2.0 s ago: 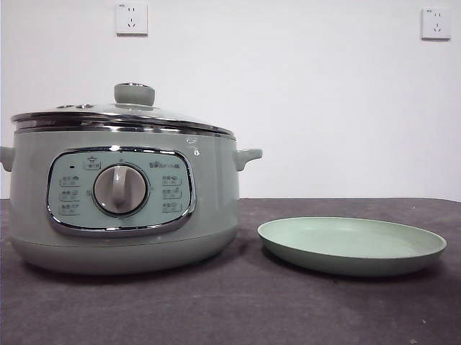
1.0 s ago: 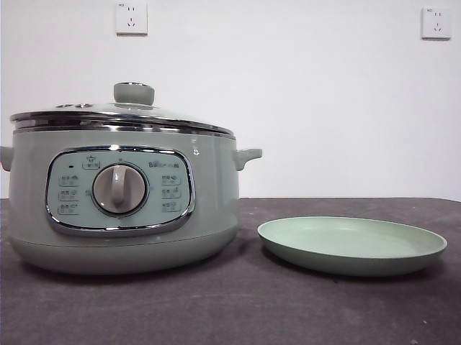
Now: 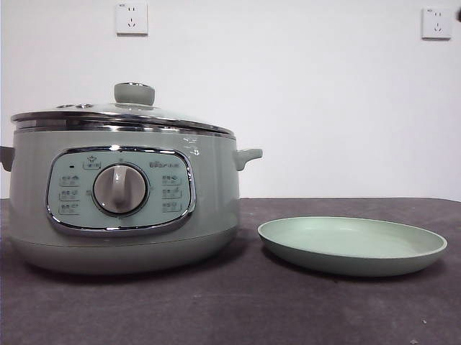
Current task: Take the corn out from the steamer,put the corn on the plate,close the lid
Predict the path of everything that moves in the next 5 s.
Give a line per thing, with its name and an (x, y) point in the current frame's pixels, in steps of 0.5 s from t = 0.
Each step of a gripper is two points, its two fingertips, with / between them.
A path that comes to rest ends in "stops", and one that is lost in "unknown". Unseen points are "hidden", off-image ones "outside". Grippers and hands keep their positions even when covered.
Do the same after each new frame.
glass lid with knob: (124, 116) (124, 116) (124, 116) (124, 116) (124, 116) (96, 7) hidden hidden hidden hidden hidden
left gripper: outside outside (60, 37)/(101, 12) (99, 83)/(146, 72) (120, 103)/(156, 102) outside outside outside outside outside outside
right gripper: (458, 16)/(460, 22) (403, 19)/(422, 43) (388, 9)/(436, 70) (388, 9)/(436, 70) (389, 13)/(439, 71) (325, 1)/(373, 48) (204, 7)/(260, 63) (127, 67)/(183, 91) (103, 129)/(158, 137) (106, 174)/(159, 181) (119, 198)/(147, 201)

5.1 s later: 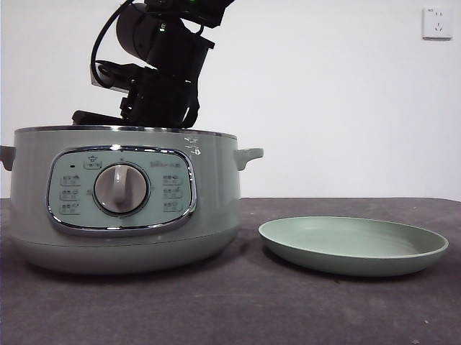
glass lid with knob: hidden hidden hidden (71, 0) (75, 0) (75, 0) (77, 2) (91, 18) (125, 64) (129, 101) (132, 114)
yellow corn cob: hidden (178, 84) (301, 32) (355, 87) (368, 184) (353, 236) stops
left gripper: outside outside outside outside outside outside outside outside (121, 44)/(157, 43) (127, 87)/(161, 85) (129, 102)/(163, 100)
right gripper: (121, 199)/(144, 201) (154, 90)/(187, 82) (274, 45)/(302, 35) (328, 104)/(355, 92) (340, 200)/(364, 187) (326, 243)/(356, 233) (316, 237)/(369, 227) (319, 139)/(375, 142) (346, 77)/(405, 83) (361, 73)/(421, 78) (362, 73)/(421, 78)

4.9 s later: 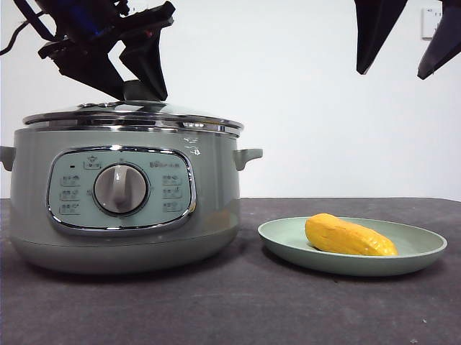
glass lid with knob: (134, 114) (125, 117) stops
left gripper: (130, 101)/(164, 99) (121, 105)/(156, 104) (100, 79)/(136, 73) (50, 15)/(90, 0) outside outside outside outside outside outside outside
right gripper: (362, 73)/(421, 78) (363, 74)/(423, 79) (369, 68)/(425, 73) (386, 44)/(428, 50) (425, 0)/(442, 11) outside outside outside outside outside outside

